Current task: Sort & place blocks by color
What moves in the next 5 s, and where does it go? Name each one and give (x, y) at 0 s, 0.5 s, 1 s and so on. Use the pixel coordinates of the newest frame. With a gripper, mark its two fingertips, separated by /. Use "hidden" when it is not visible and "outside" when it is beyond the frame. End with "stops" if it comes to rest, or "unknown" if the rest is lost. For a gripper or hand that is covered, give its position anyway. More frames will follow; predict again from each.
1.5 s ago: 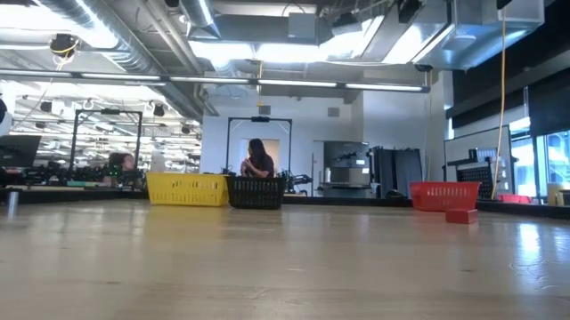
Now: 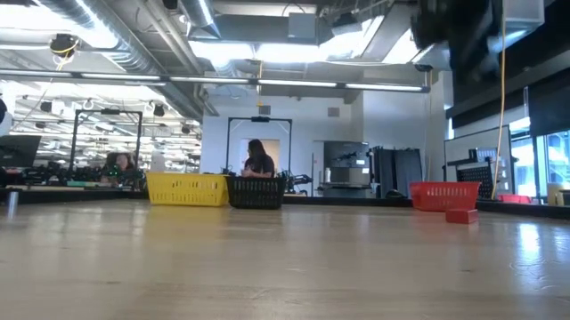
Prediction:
red block: (461, 216) (461, 216) (461, 216) (430, 188) (378, 142) (326, 96) hidden hidden hidden (263, 128) (264, 167)
robot's right gripper: (452, 62)/(457, 81) (434, 163)/(472, 178) (445, 199)/(487, 208) (447, 219)/(486, 227) (405, 194)/(418, 199) (323, 125)/(326, 137) (287, 4)/(284, 19) outside outside (264, 146)/(271, 149) (257, 161)/(267, 166)

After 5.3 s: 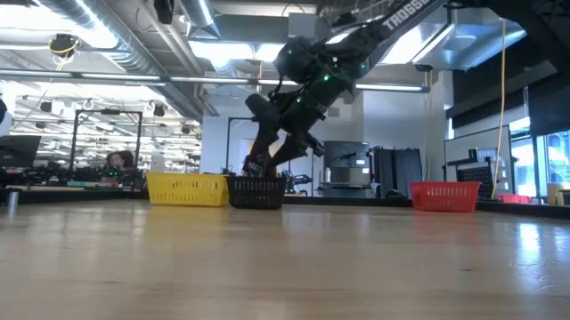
robot's left gripper: outside outside outside outside (189, 20)/outside outside outside outside outside outside outside
robot's right gripper: (253, 154)/(270, 163) (283, 101)/(293, 113) outside/(314, 16) outside/(315, 10) outside/(315, 12) outside/(315, 14) outside/(316, 21) outside/(316, 21) outside/(316, 22) outside/(316, 26) (317, 0)/(316, 27)

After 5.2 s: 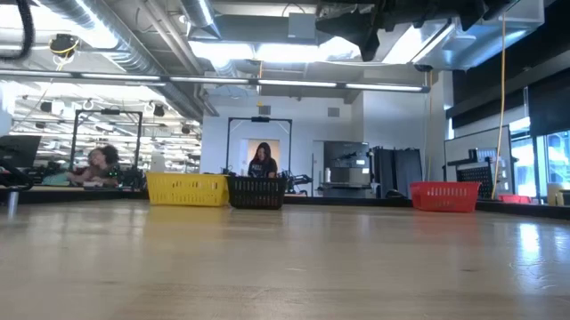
robot's right gripper: (317, 0)/(316, 27) (317, 1)/(316, 27) (317, 1)/(316, 28) (316, 5)/(315, 31) (317, 12)/(316, 38) stops

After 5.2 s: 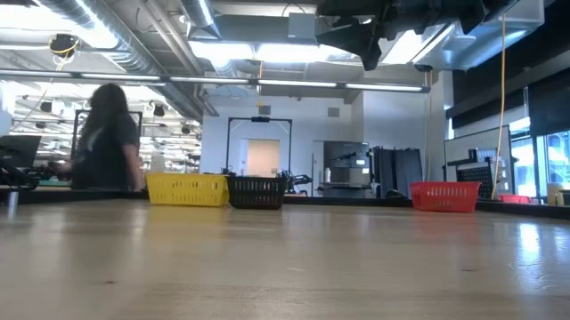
red block: hidden hidden hidden hidden hidden (248, 48) (252, 40) (265, 99) (270, 165) hidden hidden
robot's left gripper: outside outside outside outside (150, 79)/(143, 69) (253, 47)/(257, 37) (258, 42)/(259, 26) (269, 96)/(275, 89) (274, 174)/(281, 173) (265, 167)/(278, 164) (267, 71)/(277, 56)
robot's right gripper: (318, 14)/(317, 41) (318, 14)/(317, 41) (318, 14)/(317, 41) (318, 16)/(317, 42) (317, 9)/(316, 36) outside stops

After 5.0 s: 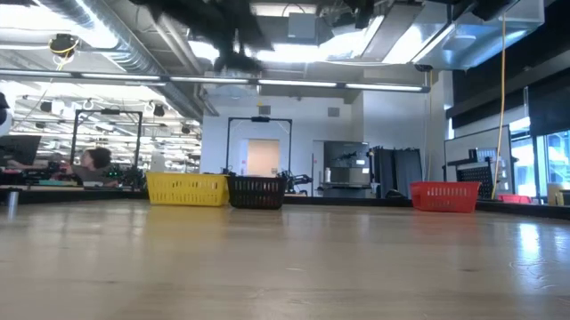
robot's left gripper: (267, 71)/(277, 56) outside outside outside outside outside outside outside outside outside outside
robot's right gripper: outside outside outside outside/(394, 32) outside outside outside outside outside (444, 92)/(444, 102) outside

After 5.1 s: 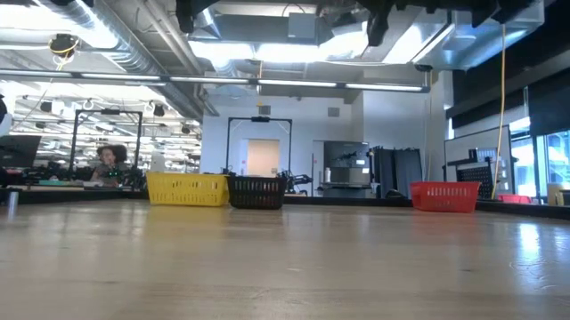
red block: hidden hidden (304, 37) (268, 141) (265, 166) hidden hidden hidden hidden hidden hidden
robot's right gripper: outside outside (300, 29)/(301, 36) (261, 138)/(264, 141) (259, 157)/(269, 165) (271, 126)/(281, 137) (327, 19)/(327, 41) outside outside outside outside

